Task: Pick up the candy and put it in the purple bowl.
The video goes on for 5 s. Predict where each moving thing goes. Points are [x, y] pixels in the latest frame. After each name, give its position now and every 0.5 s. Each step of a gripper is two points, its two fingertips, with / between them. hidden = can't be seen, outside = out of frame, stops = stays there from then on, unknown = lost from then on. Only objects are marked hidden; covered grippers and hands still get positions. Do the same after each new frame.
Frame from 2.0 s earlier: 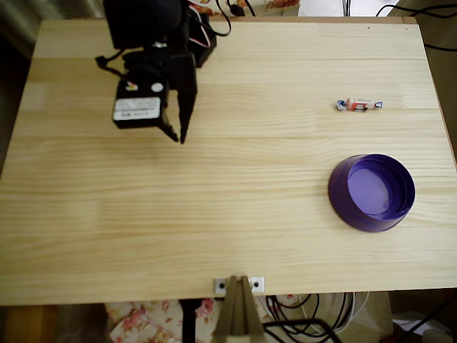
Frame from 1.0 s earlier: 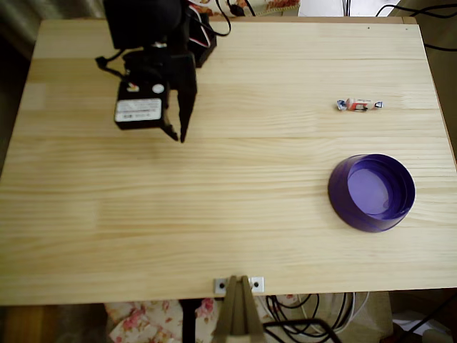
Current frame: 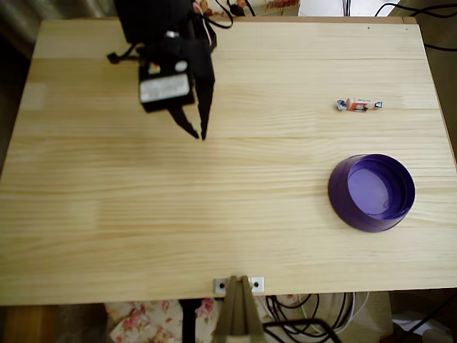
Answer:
gripper: [201, 138]/[201, 138] [224, 90]/[224, 90] [296, 64]/[296, 64] [406, 69]/[406, 69] [446, 25]/[446, 26] [410, 58]/[410, 60] [399, 59]/[400, 69] [376, 86]/[376, 97] [370, 96]/[369, 108] [362, 100]/[361, 112] [357, 102]/[356, 109]

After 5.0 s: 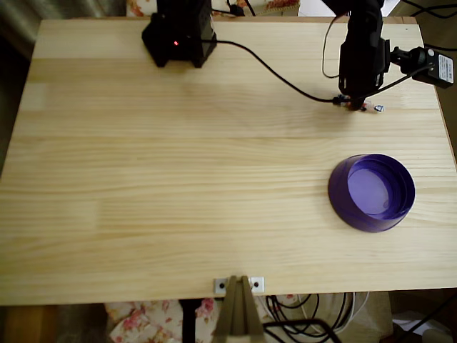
wrapped candy: [361, 105] [360, 104] [391, 112] [401, 148] [384, 176] [378, 176] [372, 178] stops
gripper: [357, 102]/[356, 109] [357, 103]/[356, 109] [391, 111]/[388, 118] [391, 155]/[386, 162] [383, 174]/[378, 180] [376, 172]/[371, 179] [377, 173]/[368, 184] [395, 167]/[384, 180] [397, 136]/[397, 136] [242, 129]/[242, 129] [109, 96]/[109, 96]

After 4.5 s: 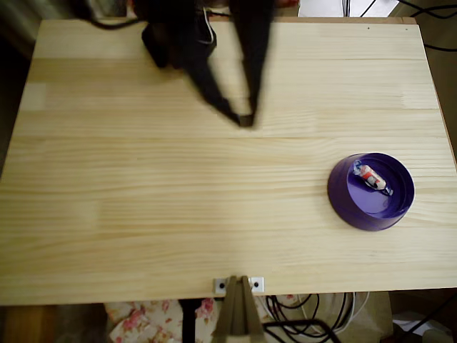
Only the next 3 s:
gripper: [242, 129]/[242, 129] [109, 96]/[109, 96] [128, 117]/[128, 117] [133, 125]/[133, 125] [146, 134]/[146, 134] stops

